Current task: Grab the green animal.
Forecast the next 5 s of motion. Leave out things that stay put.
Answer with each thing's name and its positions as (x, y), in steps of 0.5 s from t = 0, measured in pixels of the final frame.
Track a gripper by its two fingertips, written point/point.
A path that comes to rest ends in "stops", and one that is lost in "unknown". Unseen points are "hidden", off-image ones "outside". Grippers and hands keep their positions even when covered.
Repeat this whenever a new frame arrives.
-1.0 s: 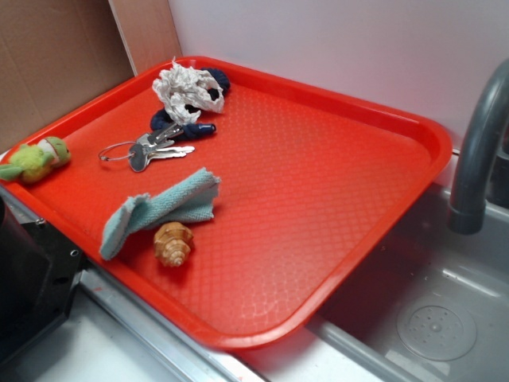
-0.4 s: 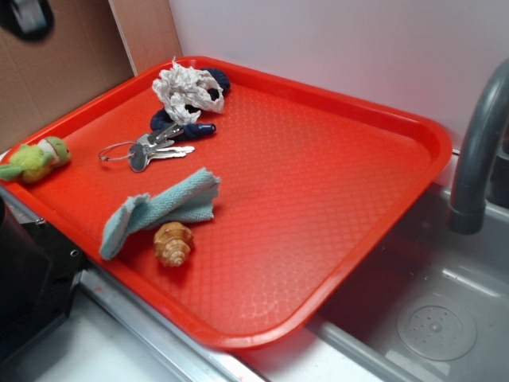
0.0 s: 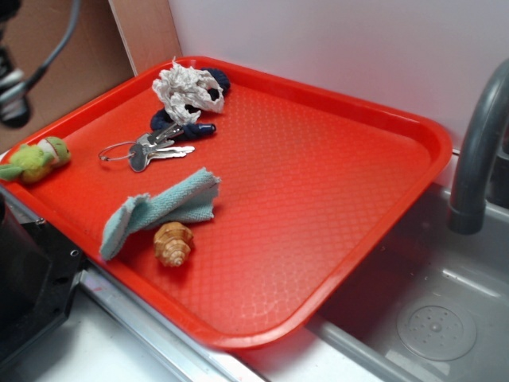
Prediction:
green plush animal: (35, 161) (35, 161) (35, 161) (38, 160) (41, 160) (43, 158) (47, 156) stops
robot's right gripper: outside/(17, 106) outside/(3, 121) outside/(7, 149) (25, 163)/(47, 177) (37, 170)/(58, 186) (29, 144)/(53, 159) (17, 107)/(46, 127) (20, 114)/(46, 133) (20, 115)/(46, 134) (18, 114)/(47, 134) (27, 127)/(64, 141)

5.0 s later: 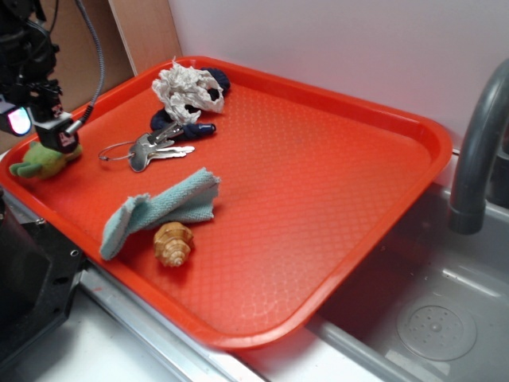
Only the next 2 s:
green plush animal: (47, 156) (52, 156) (64, 150) (74, 124) (80, 60)
silver keys on wire ring: (149, 149) (149, 149) (156, 151) (165, 152) (166, 152)
robot's right gripper: (27, 127)/(64, 141) (48, 147)/(84, 159) (76, 147)/(101, 155) (91, 126)/(113, 138) (103, 60)/(123, 75)

